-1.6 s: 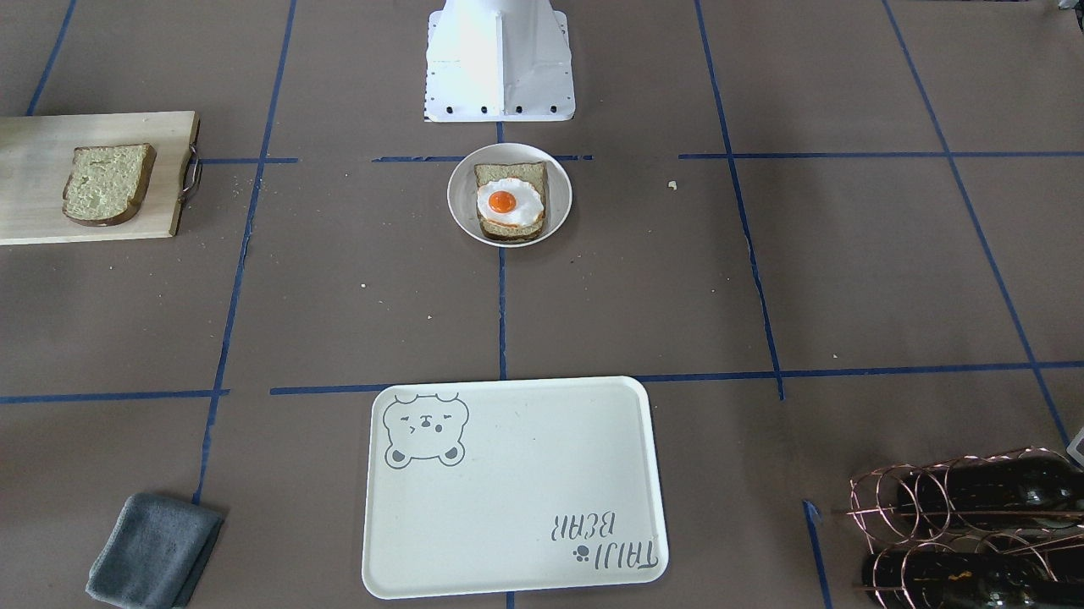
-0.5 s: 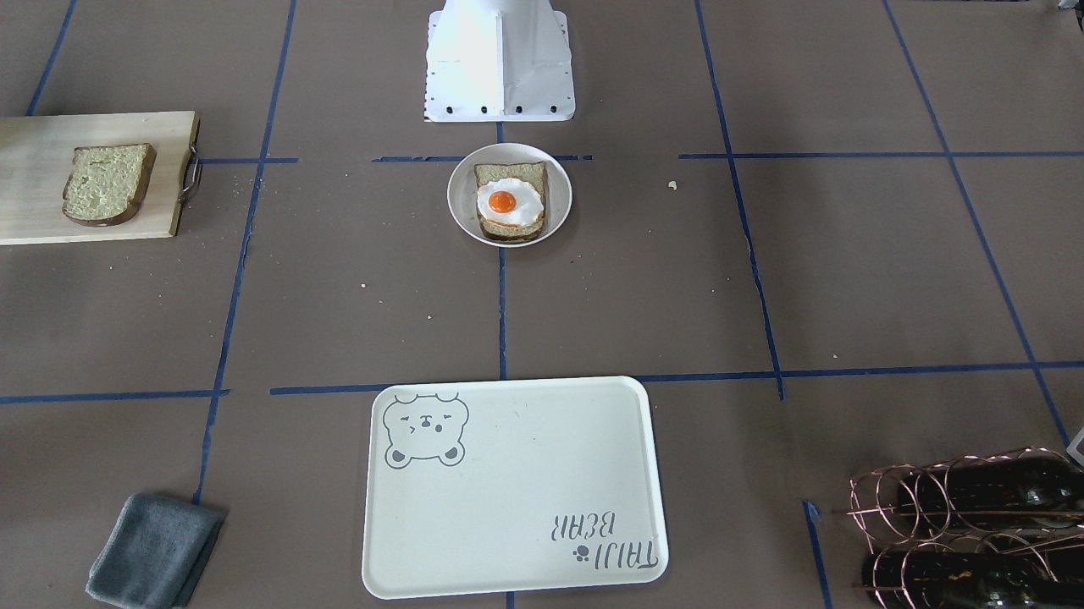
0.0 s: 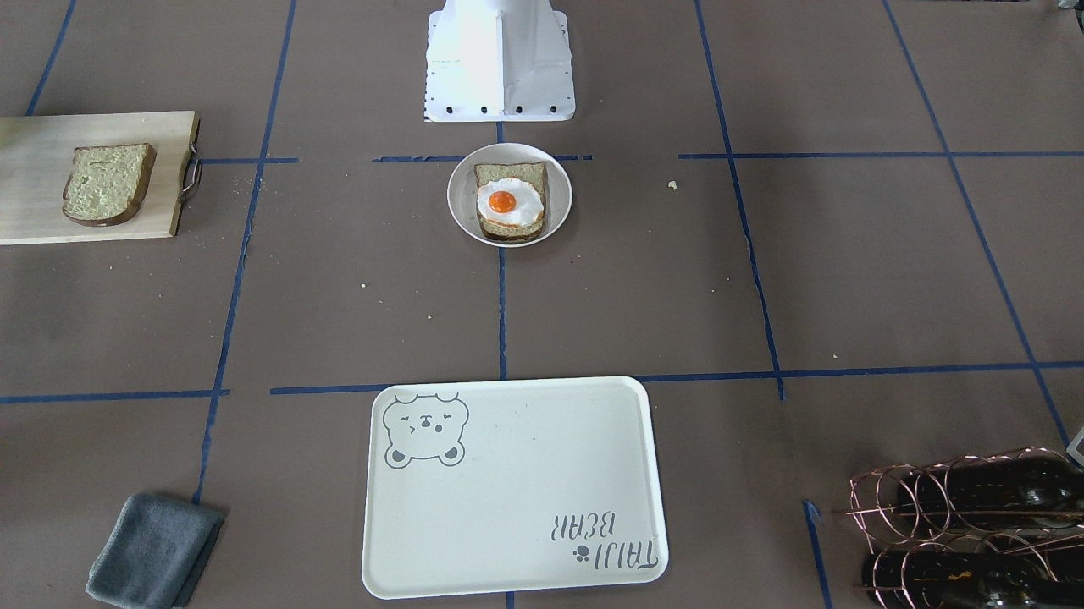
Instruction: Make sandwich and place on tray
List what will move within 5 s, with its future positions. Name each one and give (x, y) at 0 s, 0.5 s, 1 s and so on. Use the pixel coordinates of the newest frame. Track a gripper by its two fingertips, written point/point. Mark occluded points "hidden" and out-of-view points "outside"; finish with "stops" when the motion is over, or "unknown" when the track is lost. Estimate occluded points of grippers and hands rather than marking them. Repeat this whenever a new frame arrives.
loose bread slice: (108, 183) (108, 183) (108, 183) (108, 183) (108, 183) (108, 183) (109, 183) (110, 183) (112, 181) (117, 162) (170, 156)
robot's right gripper: outside outside (70, 204)/(13, 219) (84, 207)/(39, 219) (90, 203)/(53, 213) (91, 201)/(55, 211) (88, 202)/(59, 210) (84, 204)/(63, 210) (76, 203)/(73, 204) (81, 176)/(78, 177) (101, 161)/(99, 163)

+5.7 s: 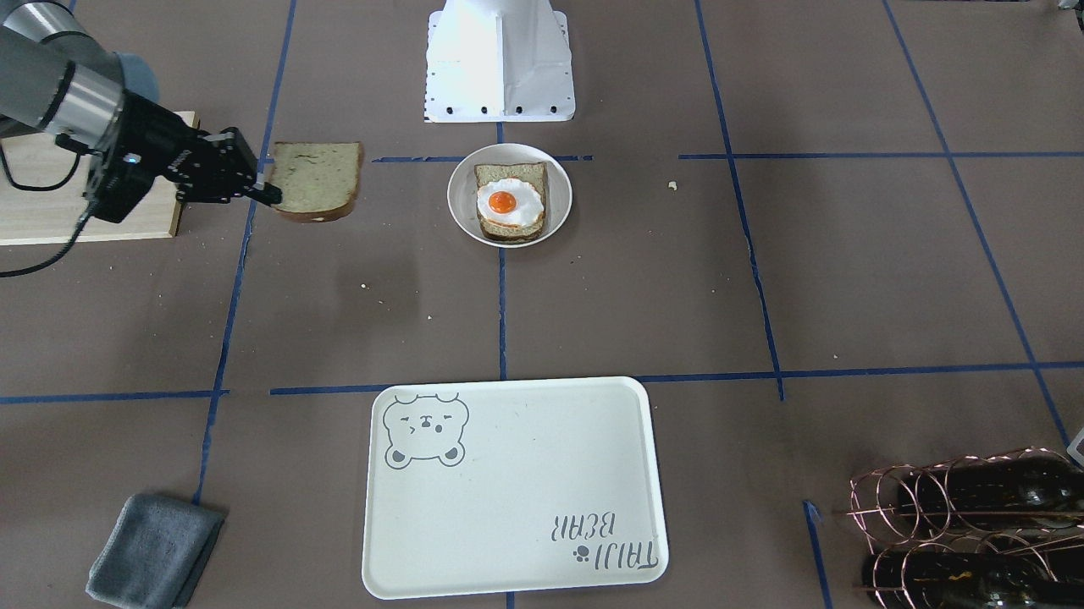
loose bread slice: (313, 181) (403, 177) (493, 173) (509, 175) stops
robot's left gripper: outside outside outside outside outside outside outside outside outside (1013, 269)/(939, 219) (781, 256)/(723, 218)
robot's right gripper: (290, 198)/(288, 200) (430, 192)/(428, 194) (476, 180)/(474, 182) (482, 189)/(480, 191) (483, 195)/(476, 199) (484, 204)/(449, 220) (409, 251)/(350, 264) (234, 277)/(162, 295) outside outside outside

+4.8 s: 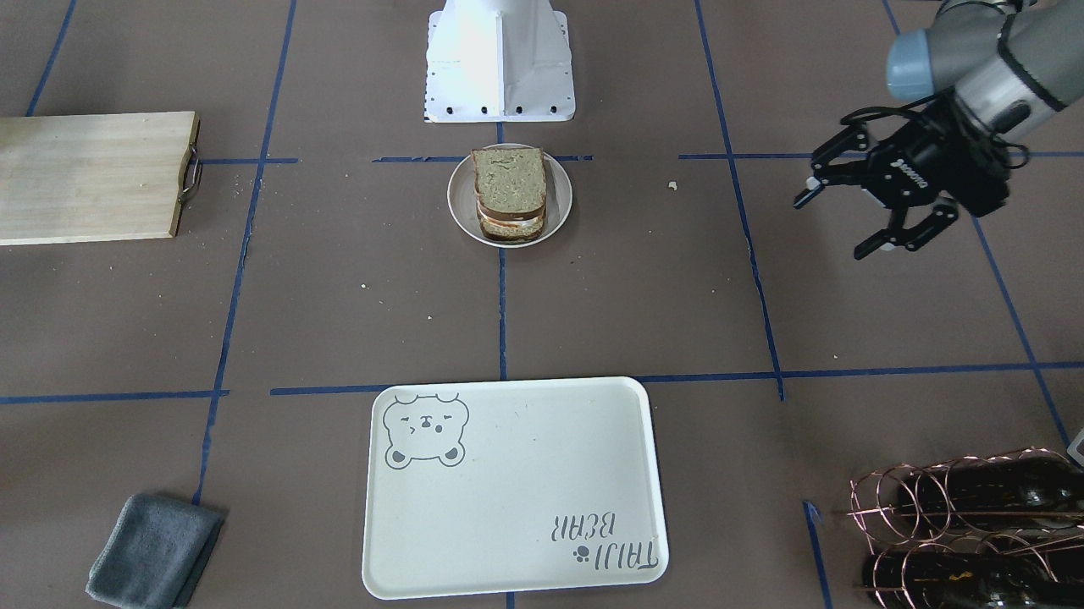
loose bread slice: (510, 181) (510, 181) (510, 181) (510, 181) (510, 181) (507, 182) (504, 182) (504, 188) (515, 215) (526, 243) (518, 328)
white round plate: (510, 195) (510, 195) (510, 195) (510, 195) (510, 195) (508, 195) (505, 196) (506, 202) (517, 230) (528, 260) (524, 343)
bread slice with fried egg: (510, 201) (510, 201) (510, 201) (510, 201) (510, 201) (508, 202) (506, 202) (507, 209) (520, 238) (532, 268) (528, 348)
robot's left gripper: (865, 260)/(806, 211) (726, 255)/(668, 228) (638, 241)/(599, 232) (596, 229)/(567, 222) (583, 228)/(559, 222) (573, 221)/(555, 217) (564, 213)/(548, 209) (554, 207)/(552, 207) (561, 220)/(558, 219) (592, 263)/(590, 263) (583, 321)/(581, 321)

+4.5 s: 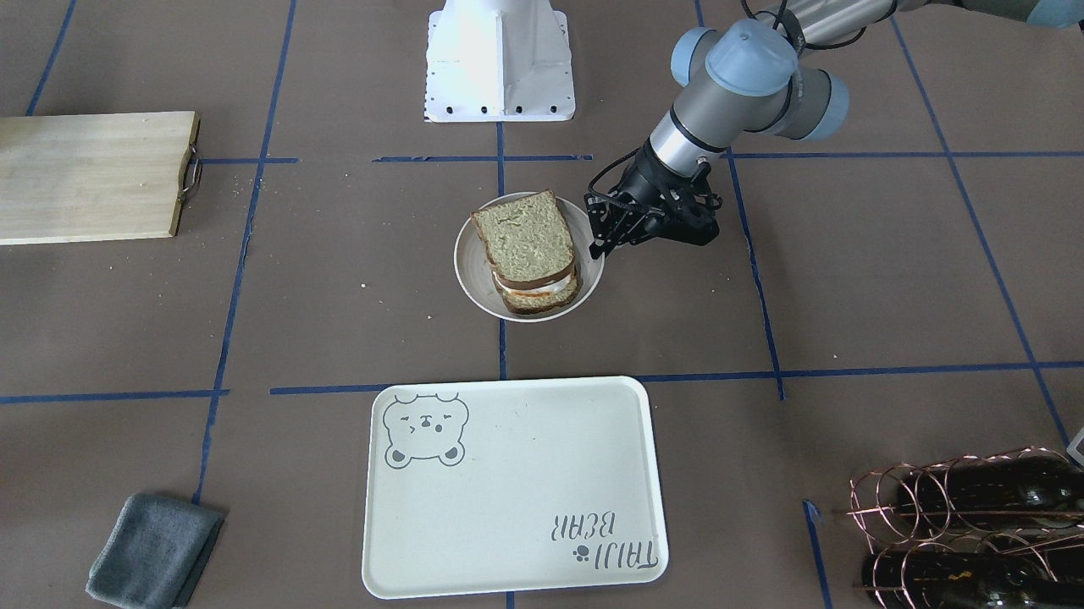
loose bread slice: (527, 240) (519, 325) (511, 410) (502, 472) (495, 476) stops
white round plate: (528, 257) (524, 340) (520, 423) (516, 483) stops
bread slice with fried egg: (532, 266) (528, 345) (524, 425) (521, 483) stops
robot's left gripper: (591, 262)/(589, 261) (585, 318)/(582, 318) (562, 409)/(559, 410) (571, 454)/(567, 456) (610, 428)/(564, 437) (730, 328)/(663, 323) (963, 289)/(885, 273) outside outside outside outside

